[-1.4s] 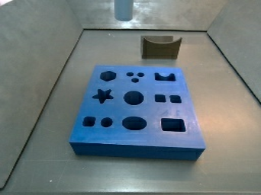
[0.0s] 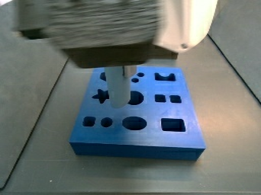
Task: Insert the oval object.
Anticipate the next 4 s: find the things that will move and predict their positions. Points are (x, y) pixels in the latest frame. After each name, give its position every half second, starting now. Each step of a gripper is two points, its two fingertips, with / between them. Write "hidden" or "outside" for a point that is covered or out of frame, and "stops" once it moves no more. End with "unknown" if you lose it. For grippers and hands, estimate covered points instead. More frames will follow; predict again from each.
gray-blue oval peg: (118, 80) (116, 76) (116, 73) (122, 82) (129, 94) (132, 101) (130, 105) (125, 114) (124, 115)
blue board with shaped holes: (137, 112) (137, 112) (137, 112) (137, 112) (137, 112) (137, 112) (134, 111) (131, 110) (130, 108)
gripper: (130, 73)/(113, 65) (127, 75)/(116, 63) (122, 77)/(119, 63) (123, 83)/(127, 66) (132, 101)/(136, 83) (137, 110)/(141, 93) (131, 116)/(135, 99) (128, 124)/(132, 108) (128, 125)/(132, 110)

